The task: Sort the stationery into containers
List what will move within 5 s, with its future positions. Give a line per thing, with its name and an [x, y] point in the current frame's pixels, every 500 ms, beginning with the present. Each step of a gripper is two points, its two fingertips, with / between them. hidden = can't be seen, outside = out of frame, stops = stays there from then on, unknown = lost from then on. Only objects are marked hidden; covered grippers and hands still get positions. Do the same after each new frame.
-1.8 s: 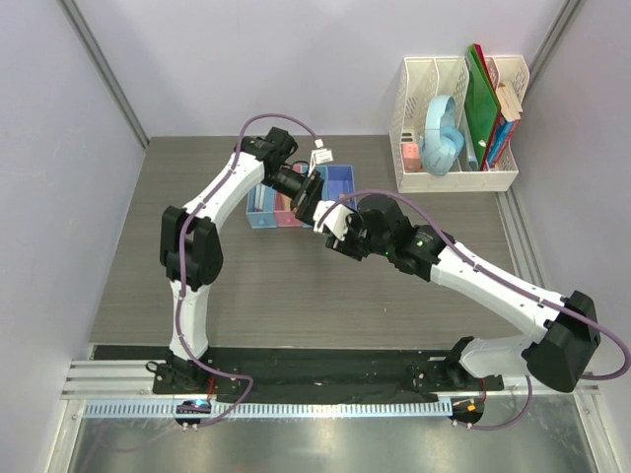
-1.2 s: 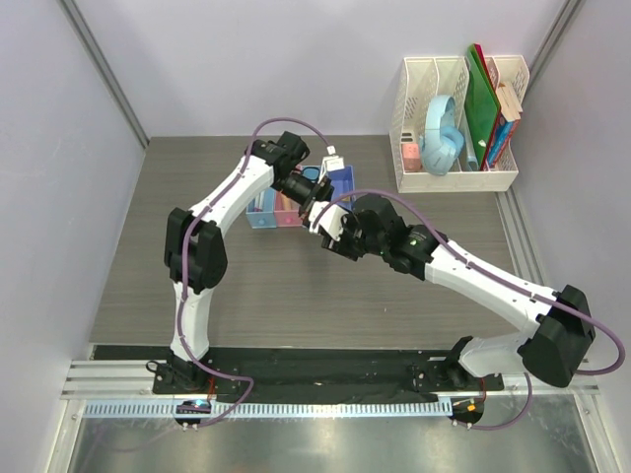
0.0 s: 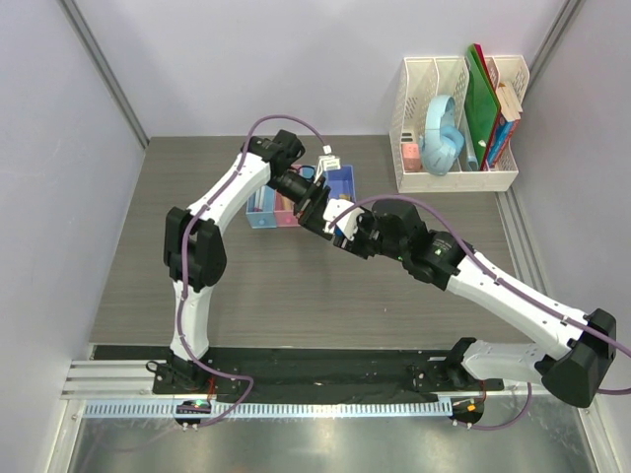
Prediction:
robot's left gripper: [329, 226]/[332, 237] [327, 226]/[332, 237] [298, 205]/[304, 219] [264, 235]/[277, 250] [252, 238]/[269, 255] stops
robot's right gripper: [343, 238]/[350, 221] [342, 239]/[349, 222] [336, 242]/[342, 225] [317, 207]/[323, 192] [318, 190]/[325, 176] [317, 189]/[324, 176] [316, 191]/[322, 178] [316, 192]/[322, 179] [317, 197]/[323, 184] [317, 201]/[322, 189] [315, 203]/[323, 182]

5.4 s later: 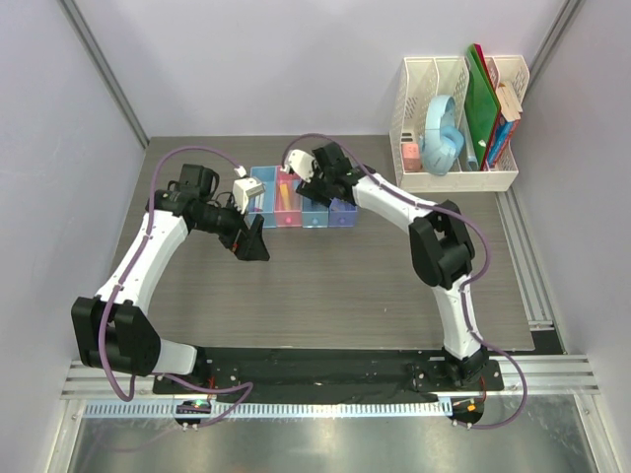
small blue stationery piece: hidden [315, 193] [315, 193] [315, 193] [315, 193] [315, 193] [315, 193] [318, 206] [323, 220] stops
four-compartment pastel organizer tray: [301, 196] [301, 196] [301, 196] [301, 196] [301, 196] [301, 196] [301, 196] [305, 211] [309, 225] stops
robot's left gripper: [253, 238]/[269, 256] [253, 235]/[270, 253] [249, 230]/[267, 247] [248, 227]/[264, 244] [245, 209]/[265, 216] [239, 189]/[262, 194] [240, 199]/[263, 203] [255, 223]/[277, 230] [257, 232]/[278, 241] [252, 222]/[275, 231] [208, 203]/[233, 217]
robot's right gripper: [320, 195]/[330, 173] [337, 178]/[355, 151] [352, 212]/[372, 184] [355, 217]/[376, 192] [352, 197]/[376, 181] [345, 197]/[369, 183] [345, 204]/[369, 191] [349, 220]/[373, 207] [354, 240]/[378, 225] [360, 238]/[385, 221] [397, 213]/[428, 192]

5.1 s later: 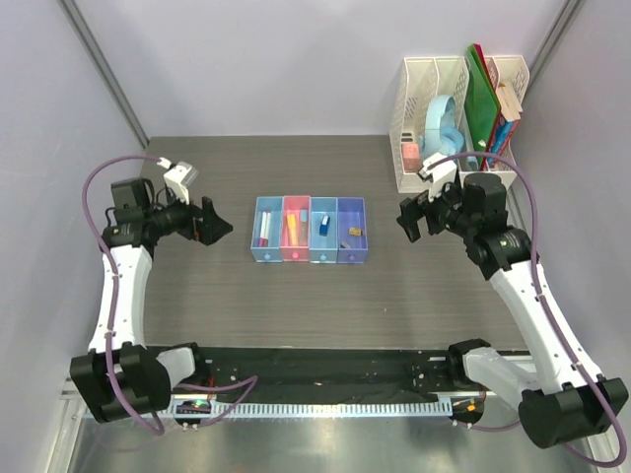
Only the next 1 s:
robot's right gripper: [398, 218]/[429, 197] [393, 230]/[422, 210] [391, 233]/[419, 212]

